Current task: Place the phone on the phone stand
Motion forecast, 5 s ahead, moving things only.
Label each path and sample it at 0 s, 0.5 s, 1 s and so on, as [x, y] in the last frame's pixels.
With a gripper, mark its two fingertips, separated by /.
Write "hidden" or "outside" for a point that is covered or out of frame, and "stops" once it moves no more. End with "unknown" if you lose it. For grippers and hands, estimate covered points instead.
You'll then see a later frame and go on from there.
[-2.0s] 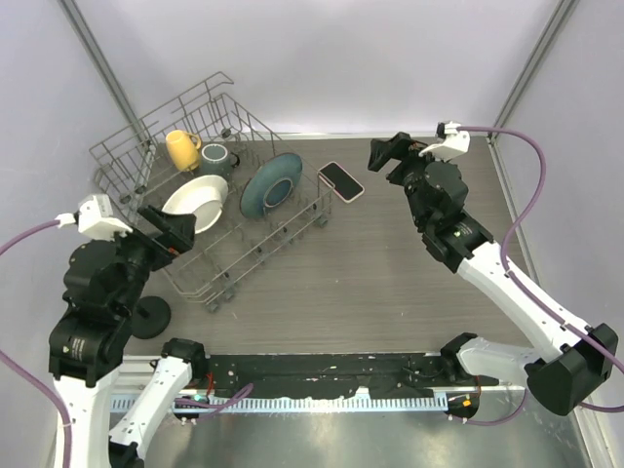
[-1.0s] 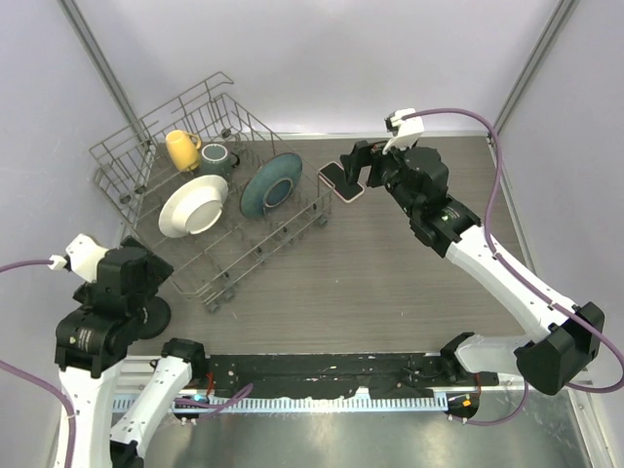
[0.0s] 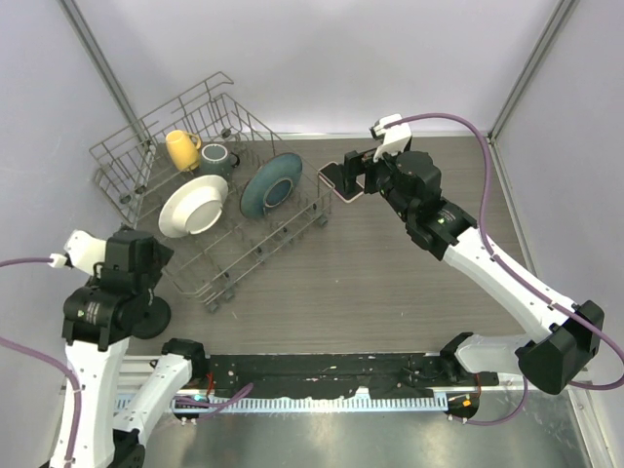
black phone stand: [140, 303] [140, 303] [140, 303] [140, 303] [140, 303] [142, 303] [142, 302] [130, 290] [115, 265] [180, 251] [206, 254]
robot's left gripper: [136, 286]/[158, 249] [130, 260]/[142, 220] [121, 293]/[118, 253] [112, 297]/[107, 260] [114, 310]/[113, 277] [126, 315]/[124, 294] [125, 317]/[123, 296] [110, 301]/[107, 278] [91, 284]/[91, 258] [129, 191]/[129, 191] [162, 201]/[178, 181]
robot's right gripper: [340, 166]/[376, 153] [336, 170]/[371, 156] [333, 170]/[367, 156] [330, 172]/[363, 157] stops

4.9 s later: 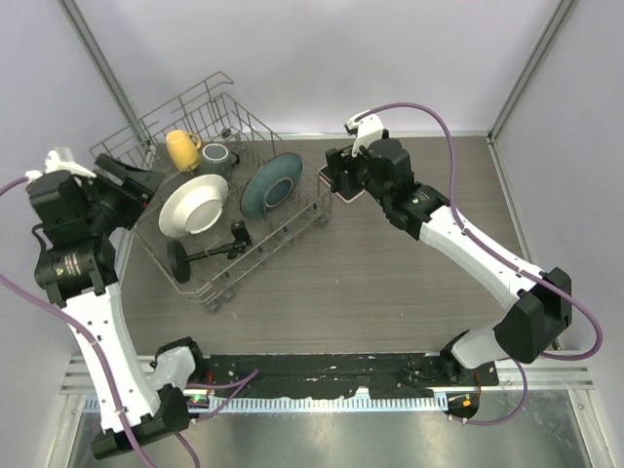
black phone stand: [206, 254] [206, 254] [206, 254] [206, 254] [206, 254] [205, 253] [203, 252] [198, 251] [195, 242] [235, 221] [316, 251]
robot's left gripper: [149, 195]/[163, 173] [227, 234]/[240, 228] [218, 233]/[241, 231] [229, 231]/[254, 228] [228, 229]/[249, 226] [234, 232]/[247, 230] [230, 230]/[244, 227] [211, 218]/[226, 215] [186, 208]/[202, 203] [205, 186]/[219, 182] [311, 217]/[321, 218]
robot's right gripper: [329, 169]/[362, 156] [328, 171]/[361, 157] [329, 170]/[363, 155] [330, 170]/[363, 155] [330, 170]/[364, 156] [331, 170]/[364, 155] [331, 170]/[364, 155] [331, 170]/[364, 155] [330, 171]/[363, 156] [333, 172]/[366, 157] [379, 166]/[419, 158]

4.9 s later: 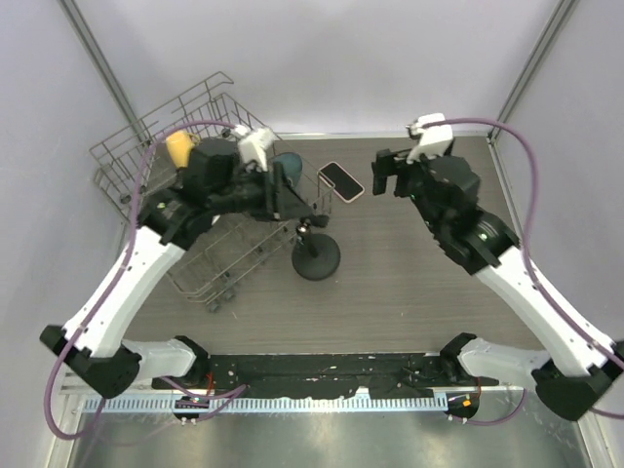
black phone stand: [314, 247] [331, 286] [334, 288] [334, 286] [333, 286] [327, 288] [322, 290] [316, 289] [327, 280] [339, 268] [336, 266]
robot's left gripper: [301, 209]/[311, 210] [331, 254]/[341, 257] [328, 249]/[351, 256] [291, 279]/[306, 292] [291, 296]/[298, 311] [287, 303]/[292, 318] [288, 305]/[294, 318] [291, 305]/[299, 313] [292, 303]/[302, 307] stops
robot's right gripper: [373, 164]/[414, 154] [360, 249]/[387, 238] [350, 283]/[370, 272] [351, 254]/[366, 247] [336, 274]/[342, 262] [332, 273]/[336, 260] [327, 275]/[328, 270] [325, 264]/[329, 267] [329, 264]/[334, 274] [349, 238]/[353, 250] [339, 245]/[343, 257]

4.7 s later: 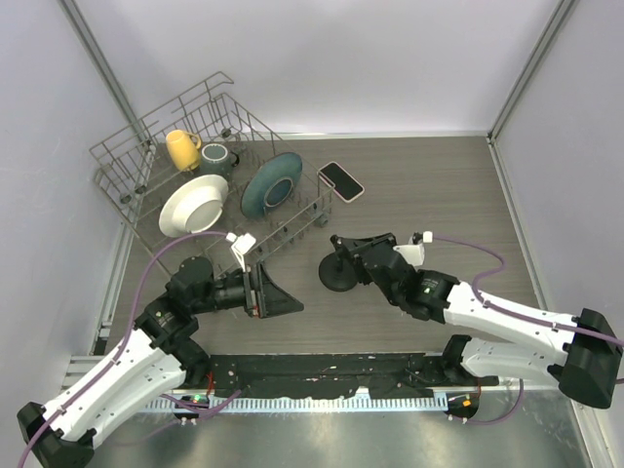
phone in pink case: [341, 181] [341, 181] [341, 181] [341, 181] [341, 181] [341, 181] [341, 181] [341, 181] [341, 181] [343, 184] [350, 199]
black phone stand: [339, 264] [334, 268] [328, 273] stops
robot's left gripper: [292, 302]/[303, 304] [289, 304]/[301, 305] [288, 300]/[300, 303] [283, 286]/[298, 295] [269, 276]/[287, 292] [262, 285]/[283, 299] [268, 283]/[290, 295] [273, 281]/[296, 292] [275, 282]/[297, 291] stops
robot's right gripper: [344, 242]/[347, 254] [332, 252]/[339, 262] [340, 234]/[354, 250] [368, 196]/[397, 204] [347, 175]/[371, 174] [336, 185]/[356, 179] [333, 196]/[353, 184] [340, 199]/[360, 182] [343, 200]/[362, 182] [342, 201]/[359, 185] [349, 215]/[369, 204]

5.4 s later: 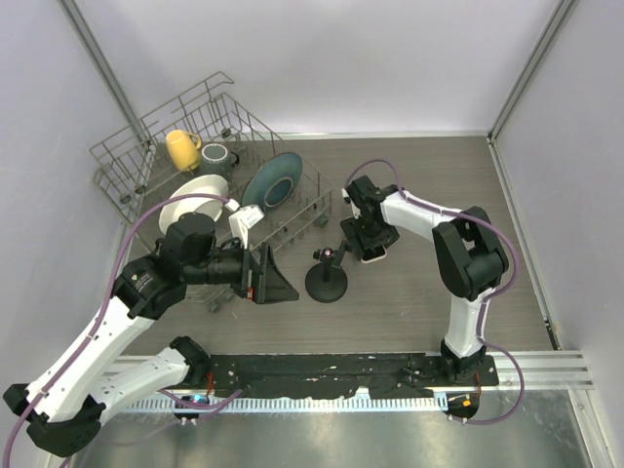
phone in pink case: [367, 241] [356, 225] [366, 235] [367, 236] [367, 236] [367, 236] [367, 236] [377, 236] stops
robot's right gripper: [362, 258]/[386, 247] [350, 240]/[373, 230] [360, 254]/[386, 244] [347, 223]/[374, 213] [347, 223]/[374, 213] [353, 241]/[380, 231] [356, 239]/[377, 231] [369, 244]/[378, 241] [371, 234]/[399, 229] [371, 235]/[396, 228] [363, 241]/[387, 233]

